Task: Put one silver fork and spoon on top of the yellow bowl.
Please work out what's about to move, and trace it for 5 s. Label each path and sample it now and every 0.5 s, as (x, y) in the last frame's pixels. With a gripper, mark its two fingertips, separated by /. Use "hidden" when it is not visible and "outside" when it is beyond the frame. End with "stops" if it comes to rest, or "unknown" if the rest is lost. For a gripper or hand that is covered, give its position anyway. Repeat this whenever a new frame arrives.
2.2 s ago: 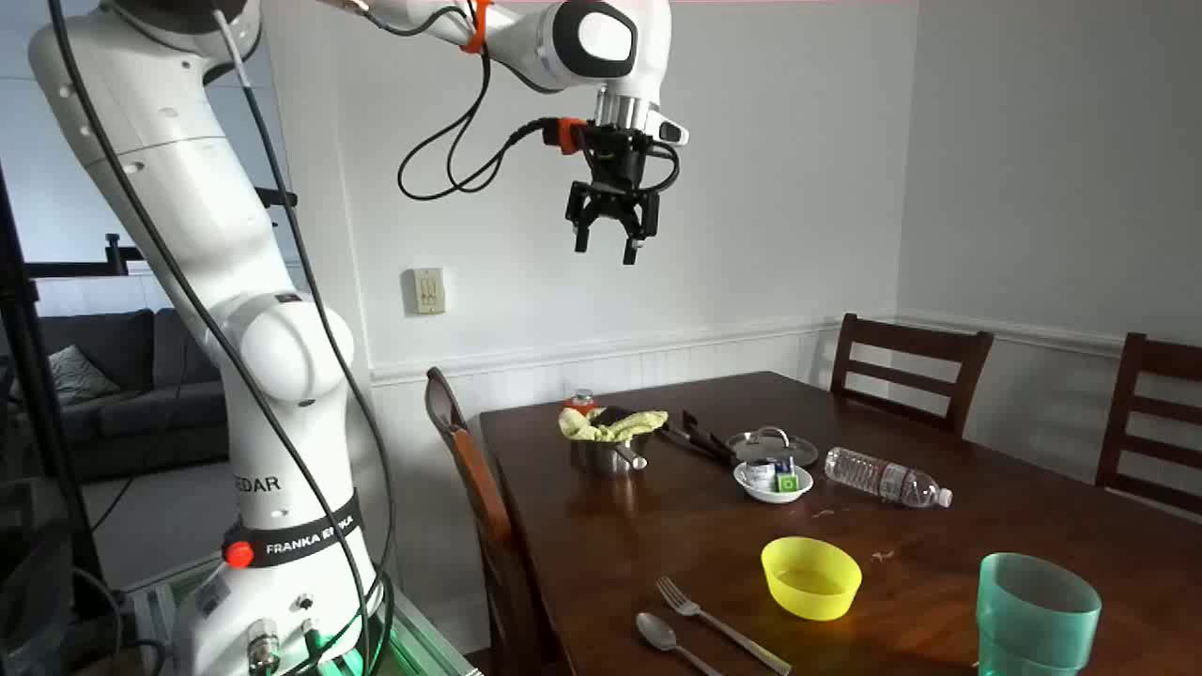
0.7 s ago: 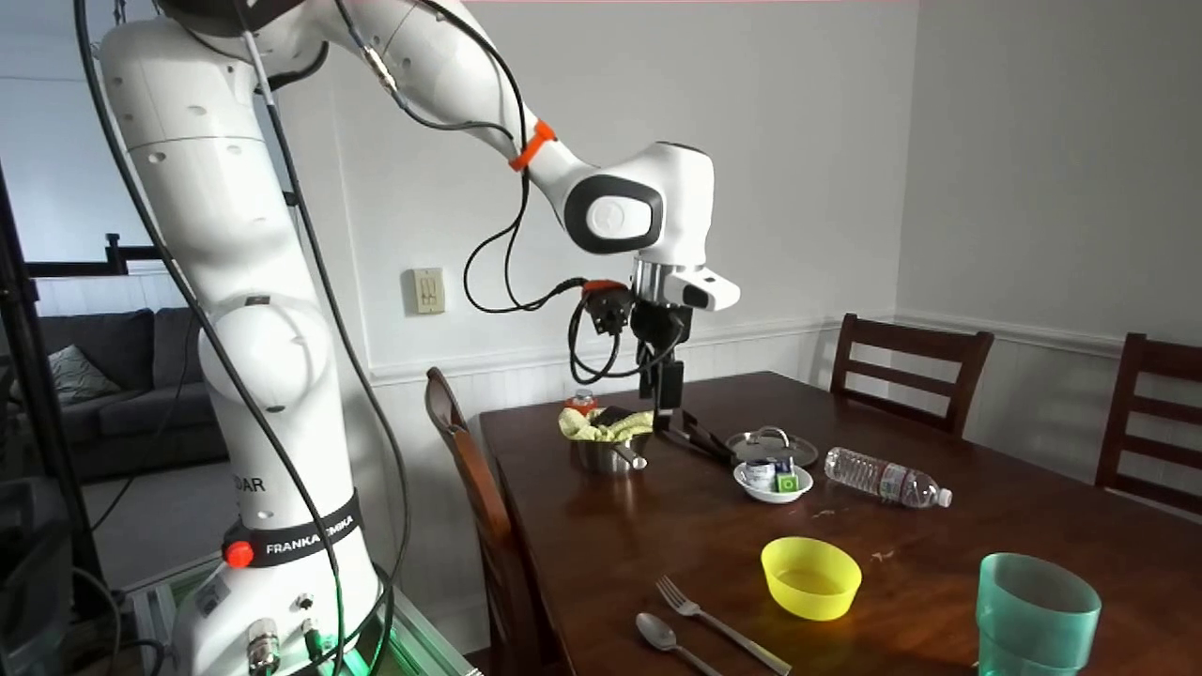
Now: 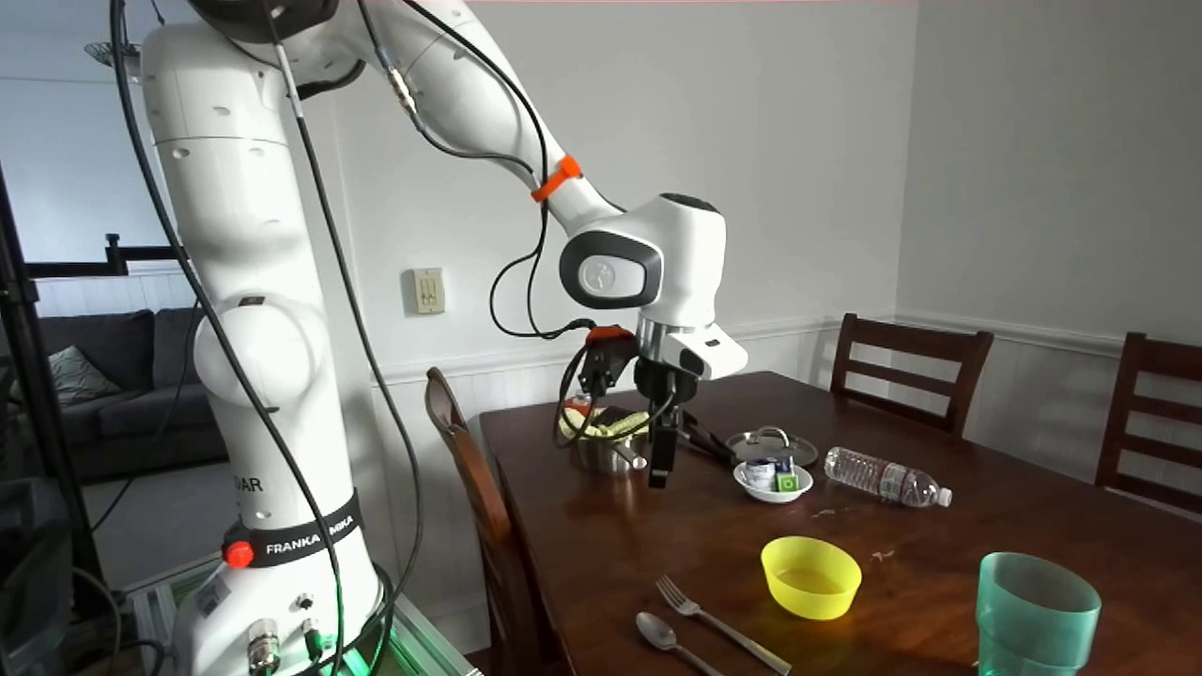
silver fork: (721, 625) (721, 625) (721, 625) (721, 625) (721, 625) (721, 625) (721, 625) (721, 625) (723, 624) (727, 614) (729, 598)
gripper: (658, 486)/(657, 448) (657, 522)/(668, 483) (674, 577)/(689, 538) (690, 609)/(704, 569) (693, 625)/(709, 585) (697, 623)/(711, 587) (702, 621)/(708, 606) (703, 631)/(716, 597) (710, 630)/(717, 611) (719, 619)/(720, 614) (719, 603)/(721, 598)

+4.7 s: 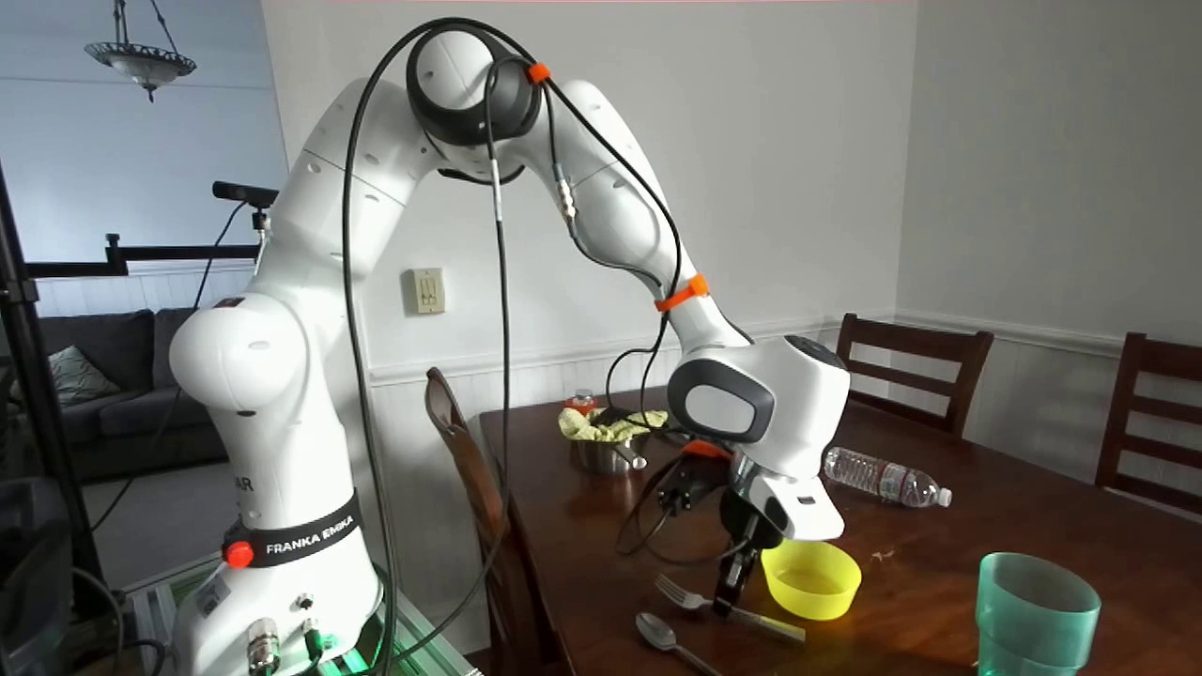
silver fork: (729, 610) (730, 592) (748, 565) (771, 546) (790, 539) (799, 546) stops
gripper: (720, 614)/(722, 609) (721, 596)/(723, 591) (738, 570)/(740, 565) (761, 543)/(762, 539) (780, 545)/(781, 541) (793, 552)/(794, 548) stops

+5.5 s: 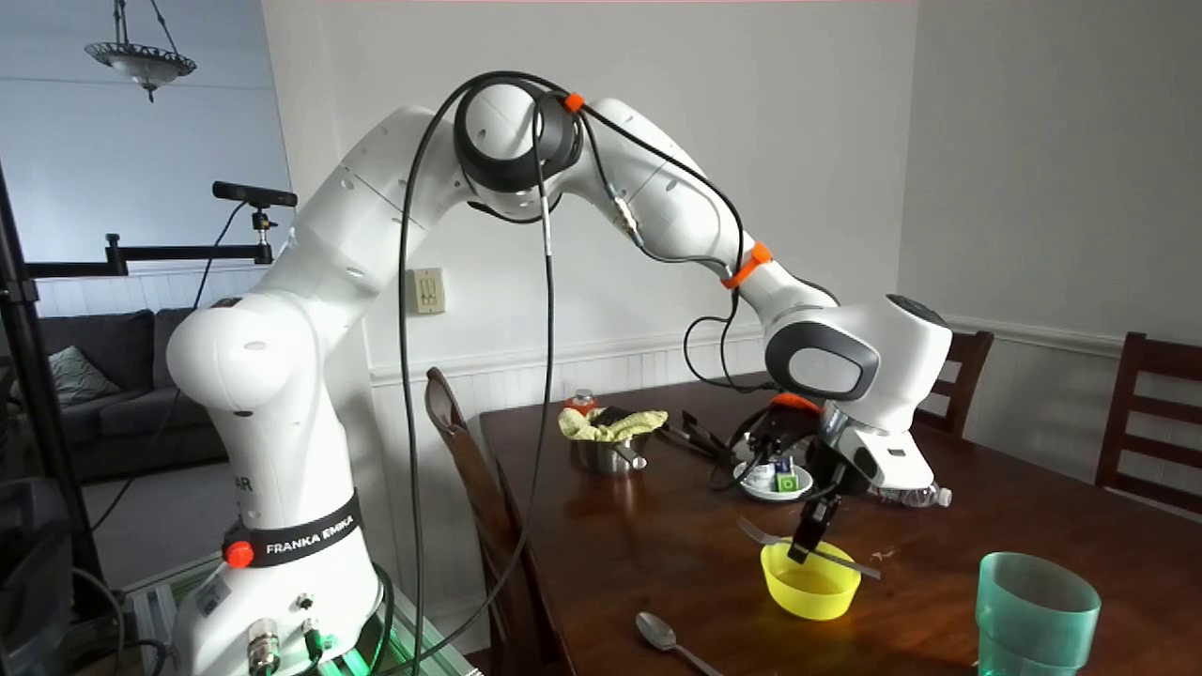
gripper: (796, 560)/(805, 538) (777, 564)/(792, 530) (732, 568)/(753, 535) (674, 604)/(704, 564) (670, 634)/(702, 588) (672, 653)/(704, 607) (671, 667)/(700, 624) (679, 663)/(691, 644) (682, 670)/(693, 653) outside/(699, 644) (692, 658)/(697, 650)

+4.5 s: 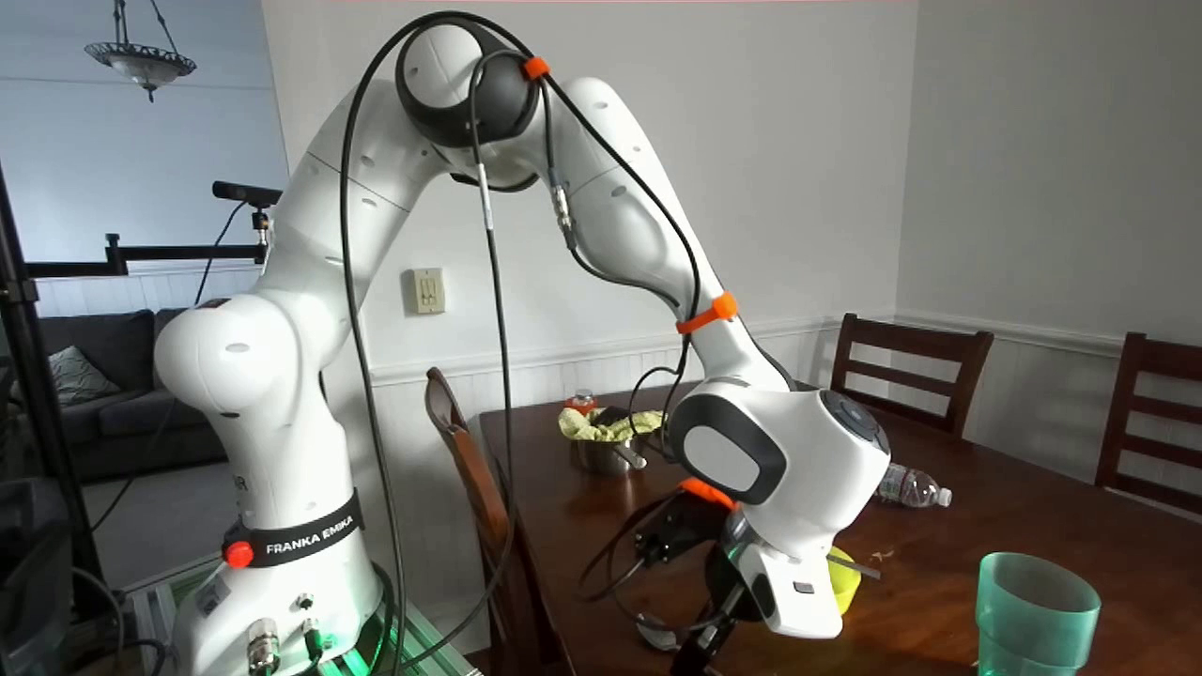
silver spoon: (691, 657) (703, 653) (710, 650) (745, 591) (769, 569) (788, 567) (804, 565) stops
gripper: outside/(699, 645) (693, 658)/(697, 651) (700, 653)/(703, 648) (735, 598)/(738, 593) (774, 558)/(775, 554) (790, 567)/(792, 562) (799, 571)/(801, 566) (803, 568)/(804, 564) (802, 571)/(803, 567) (803, 572)/(805, 566) (799, 582)/(811, 553)

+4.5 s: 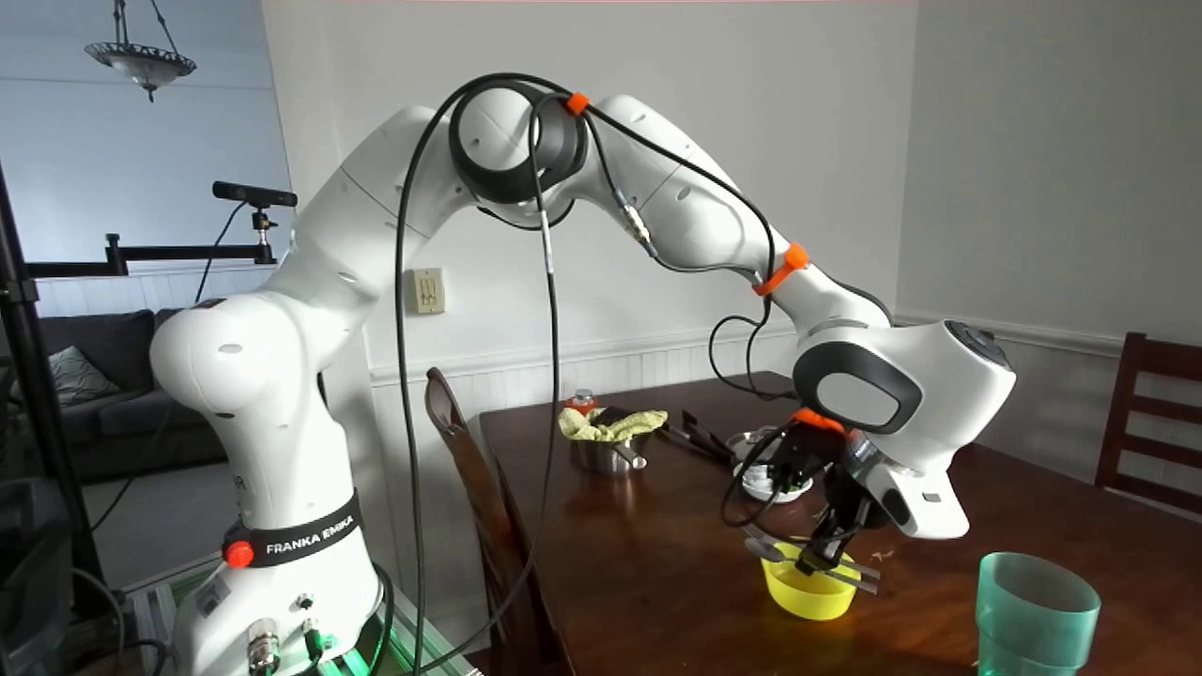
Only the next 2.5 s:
gripper: (803, 573)/(805, 566) (799, 583)/(811, 552) (803, 574)/(818, 531) (806, 545)/(808, 509) (801, 516)/(796, 484) (784, 498)/(780, 464)

